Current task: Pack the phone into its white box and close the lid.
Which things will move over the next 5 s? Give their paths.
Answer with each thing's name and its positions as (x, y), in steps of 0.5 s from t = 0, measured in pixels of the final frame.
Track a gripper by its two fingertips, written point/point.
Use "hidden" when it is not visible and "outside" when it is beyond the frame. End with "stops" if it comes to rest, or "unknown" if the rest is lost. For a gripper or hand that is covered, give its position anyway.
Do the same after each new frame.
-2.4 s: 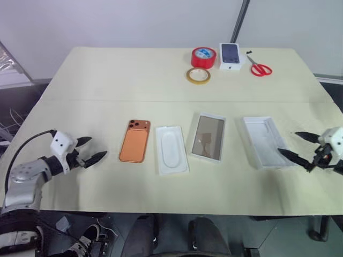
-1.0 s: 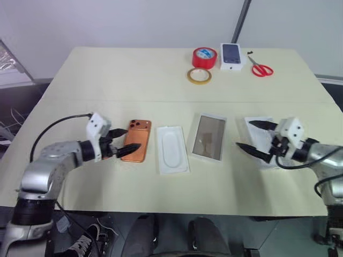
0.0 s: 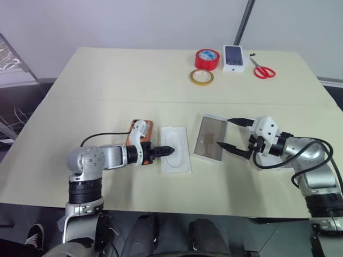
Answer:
white moulded insert tray: (175, 149) (175, 143) (171, 135) (175, 127) (187, 133) (189, 137) (192, 142) stops
white box base with brown interior: (209, 138) (209, 138) (209, 138) (196, 141) (192, 143) stops
left gripper: (175, 149)/(170, 152) (168, 144)/(165, 146) (163, 136)/(160, 138) (165, 128)/(163, 130) (177, 133)/(175, 135) (187, 134)/(182, 137) (183, 120)/(178, 125) (150, 122)/(139, 119) (135, 123)/(123, 122) (127, 132)/(121, 135) (131, 136)/(126, 139)
right gripper: (227, 120)/(217, 142) (217, 132)/(210, 148) (204, 149)/(201, 155) (187, 160)/(186, 164) (207, 151)/(204, 169) (219, 134)/(212, 154) (196, 127)/(195, 129) (190, 141)/(189, 142) (184, 144)/(184, 145) (162, 131)/(161, 132) (149, 138)/(149, 140)

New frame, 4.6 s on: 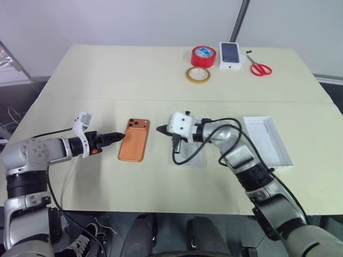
orange phone: (135, 141) (135, 140) (136, 138) (137, 138) (139, 138) (143, 133) (147, 129) (157, 109) (163, 120) (171, 131) (174, 131)
white moulded insert tray: (190, 142) (190, 142) (190, 142) (190, 142) (190, 142) (190, 142) (187, 143) (173, 131) stops
white box base with brown interior: (190, 143) (190, 143) (190, 143) (190, 143) (190, 143) (190, 143) (187, 144) (173, 132) stops
left gripper: (125, 135)/(121, 138) (134, 136)/(129, 139) (146, 136)/(141, 139) (144, 137)/(140, 140) (142, 138)/(139, 141) (146, 134)/(143, 136) (151, 130)/(148, 132) (160, 110)/(158, 114) (166, 120)/(163, 124) (173, 123)/(166, 130) (175, 122)/(169, 128)
right gripper: (156, 128)/(156, 129) (149, 138)/(149, 140) (148, 138)/(148, 141) (153, 140)/(153, 149) (159, 141)/(158, 157) (177, 155)/(178, 174) (183, 164)/(184, 170) (169, 151)/(169, 154) (179, 137)/(177, 152) (183, 132)/(180, 146) (181, 128)/(178, 142)

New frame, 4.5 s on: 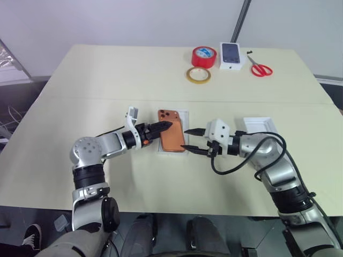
orange phone: (171, 131) (174, 131) (176, 132) (178, 132) (179, 133) (180, 133) (190, 136) (209, 140) (225, 143) stops
white moulded insert tray: (173, 131) (175, 132) (177, 133) (178, 134) (178, 134) (180, 134) (189, 136) (209, 140) (225, 143) stops
white box base with brown interior: (173, 132) (175, 133) (177, 134) (178, 134) (178, 134) (180, 135) (189, 137) (209, 141) (225, 144) stops
white box lid with orange phone picture: (267, 142) (267, 142) (267, 142) (267, 142) (267, 142) (267, 142) (269, 143) (272, 144) (275, 145) (278, 145) (280, 146)
left gripper: (173, 123)/(166, 130) (175, 122)/(169, 128) (177, 120)/(172, 126) (180, 119)/(176, 124) (174, 121)/(171, 124) (166, 121)/(163, 124) (175, 130)/(174, 132) (190, 132)/(189, 134) (198, 132)/(197, 133) (171, 117)/(183, 129) (159, 118)/(167, 140)
right gripper: (183, 132)/(180, 146) (181, 128)/(178, 142) (179, 124)/(176, 138) (178, 120)/(175, 134) (192, 114)/(189, 122) (201, 120)/(199, 122) (208, 129)/(207, 131) (225, 132)/(224, 133) (242, 132)/(240, 134) (257, 127)/(247, 141) (270, 135)/(250, 147)

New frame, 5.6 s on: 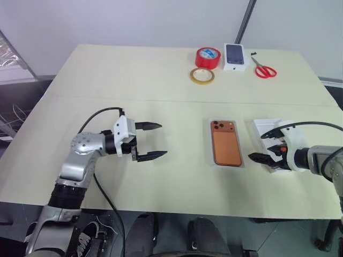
white box lid with orange phone picture: (279, 146) (264, 127) (245, 104) (197, 129) (200, 134) (213, 138) (223, 141) (226, 142) (230, 142) stops
left gripper: (162, 126)/(168, 152) (163, 122)/(170, 147) (161, 118)/(170, 142) (169, 117)/(179, 135) (190, 132)/(190, 134) (208, 133)/(208, 135) (217, 137)/(218, 139) (198, 140)/(198, 141) (212, 142)/(212, 143) (213, 141)/(213, 142) (212, 136)/(212, 137)
right gripper: (267, 148)/(248, 155) (255, 132)/(245, 135) (240, 109)/(237, 109) (197, 138)/(194, 136) (198, 137)/(196, 135) (223, 133)/(220, 130) (243, 131)/(240, 127) (238, 133)/(237, 131) (244, 133)/(243, 131) (246, 135)/(245, 133) (250, 133)/(249, 130)

